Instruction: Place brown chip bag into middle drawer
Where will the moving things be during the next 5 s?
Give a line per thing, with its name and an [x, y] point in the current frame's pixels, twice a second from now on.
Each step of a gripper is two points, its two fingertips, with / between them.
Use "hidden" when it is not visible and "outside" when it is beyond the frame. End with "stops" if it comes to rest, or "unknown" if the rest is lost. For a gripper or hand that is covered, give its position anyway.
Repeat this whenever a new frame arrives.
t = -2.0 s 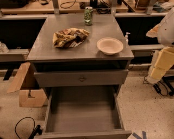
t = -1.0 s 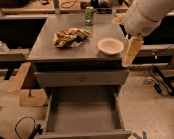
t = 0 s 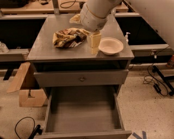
brown chip bag: [70, 38] [70, 38] [70, 38] [70, 38] [70, 38] [70, 38] [69, 37] [68, 37] [66, 35] [65, 33] [64, 31]
robot gripper with yellow fingers: [70, 21]/[94, 55] [69, 20]/[92, 53] [67, 17]/[88, 48] [64, 17]/[84, 45] [63, 21]/[82, 46] [62, 27]/[80, 49] [63, 33]/[72, 45] [63, 35]/[69, 41] [63, 32]/[67, 38] [62, 28]/[67, 34] [61, 24]/[66, 31]

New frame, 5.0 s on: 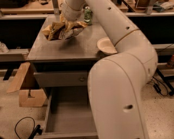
brown chip bag: [64, 31] [62, 19] [56, 20] [56, 33] [66, 53] [76, 74] [84, 91] [87, 96] [90, 102] [89, 101] [87, 101]
robot gripper with yellow fingers: [61, 24]/[66, 31] [58, 12]/[64, 19] [53, 12]/[59, 22] [53, 25]/[59, 36] [65, 46]/[69, 56] [77, 67]/[79, 76] [85, 83]/[86, 92] [87, 90]/[88, 98] [90, 97]/[91, 104] [88, 97]/[89, 103] [87, 97]/[88, 103]

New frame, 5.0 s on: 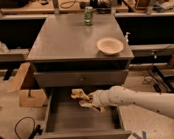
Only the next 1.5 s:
brown chip bag: [87, 101] [87, 101] [87, 102] [87, 112]
robot gripper with yellow fingers: [87, 97]/[88, 103] [87, 97]/[88, 103] [86, 97]/[88, 104] [87, 89]/[88, 113]

